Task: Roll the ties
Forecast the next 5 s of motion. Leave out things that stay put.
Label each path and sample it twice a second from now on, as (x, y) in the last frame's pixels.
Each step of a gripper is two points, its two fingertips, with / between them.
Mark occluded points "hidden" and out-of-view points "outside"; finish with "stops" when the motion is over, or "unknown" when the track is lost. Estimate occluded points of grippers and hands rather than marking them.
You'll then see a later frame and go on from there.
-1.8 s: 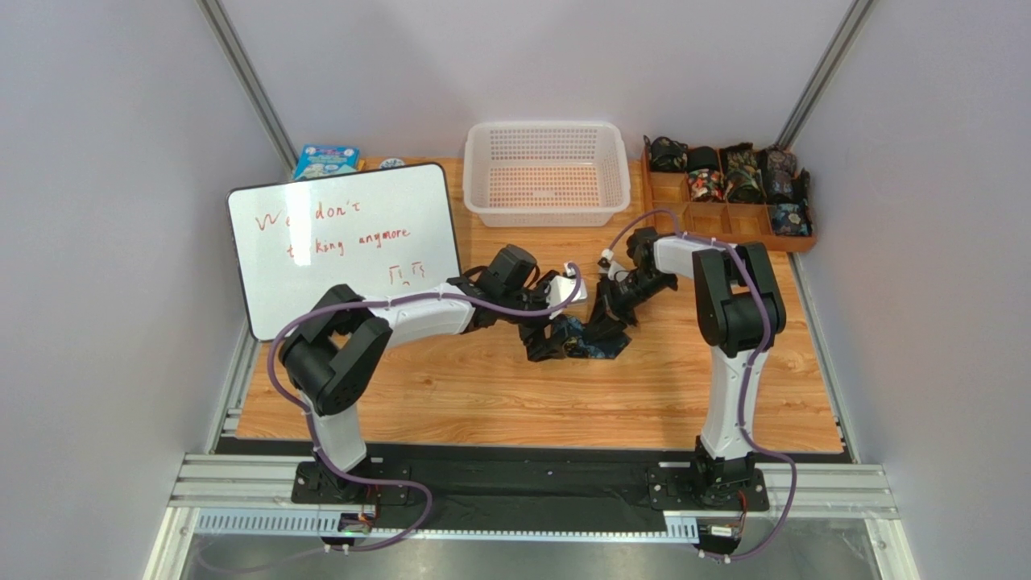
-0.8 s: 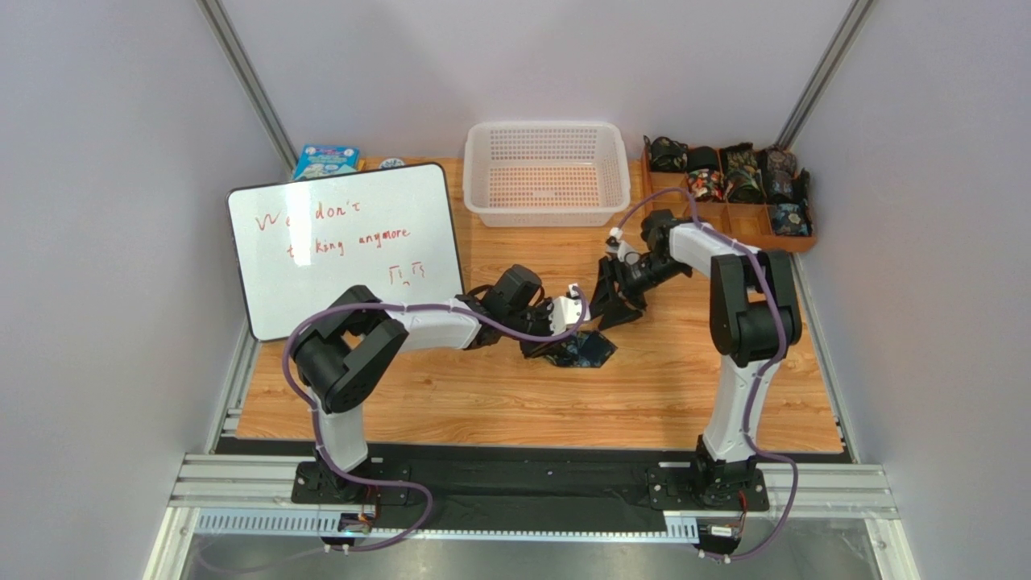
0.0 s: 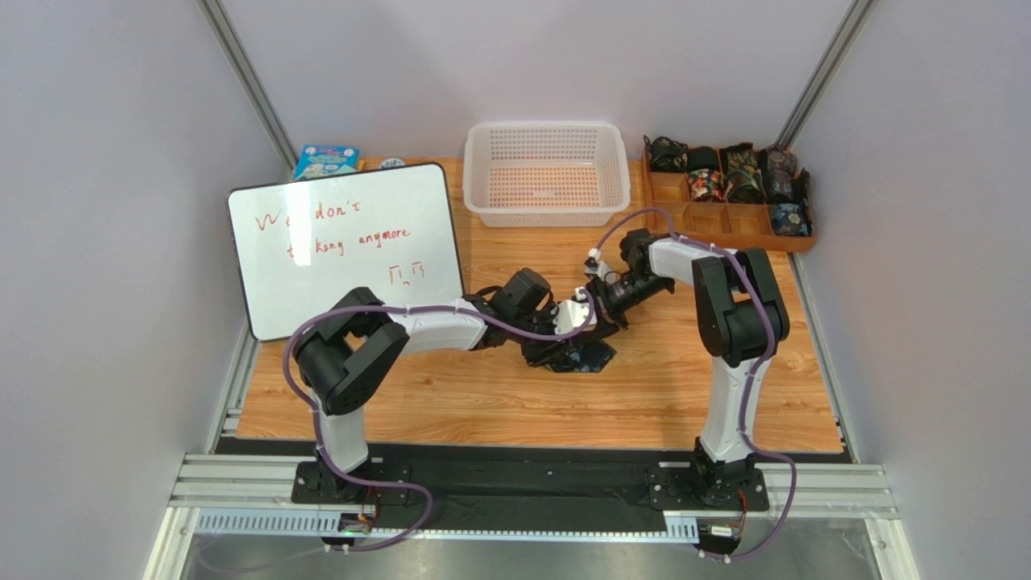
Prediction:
dark blue patterned tie: (580, 351) (578, 351) (580, 348) (580, 348) (580, 350) (580, 350) (580, 350) (580, 350) (579, 346) (583, 323) (690, 209)
left gripper: (569, 359)/(577, 337) (566, 366)/(581, 338) (571, 359)/(588, 337) (574, 358)/(592, 340) (575, 359)/(593, 342) (575, 359)/(593, 342) (575, 359)/(593, 342) (575, 359)/(593, 342) (579, 362)/(593, 340) (568, 331)/(565, 307) (538, 311)/(522, 285)
right gripper: (582, 329)/(586, 342) (588, 337)/(593, 343) (590, 329)/(596, 336) (601, 325)/(610, 346) (603, 323)/(610, 352) (602, 312)/(613, 332) (595, 317)/(602, 339) (593, 325)/(597, 349) (589, 329)/(593, 347) (593, 311)/(597, 322) (701, 202)/(705, 213)

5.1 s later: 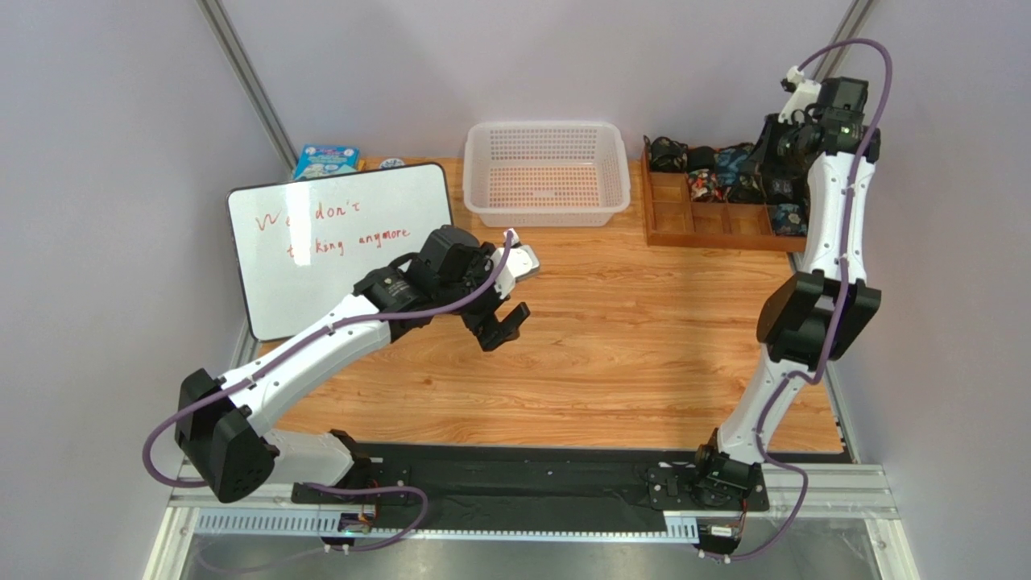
dark blue patterned tie: (735, 164) (743, 191) (746, 198) (749, 215) stops
left gripper: (527, 308)/(509, 282) (519, 300)/(501, 276) (517, 298)/(499, 274) (516, 300)/(499, 275) (515, 303)/(498, 277) (515, 304)/(497, 280) (514, 307)/(496, 283) (514, 309)/(496, 284) (514, 309)/(496, 284) (512, 299)/(493, 276) (498, 262)/(475, 246)
right gripper: (746, 160)/(749, 171) (751, 180)/(755, 193) (752, 187)/(757, 200) (749, 203)/(757, 212) (749, 205)/(757, 214) (748, 204)/(756, 213) (744, 201)/(753, 210) (739, 200)/(751, 210) (740, 200)/(753, 211) (741, 198)/(758, 206) (721, 201)/(758, 204)

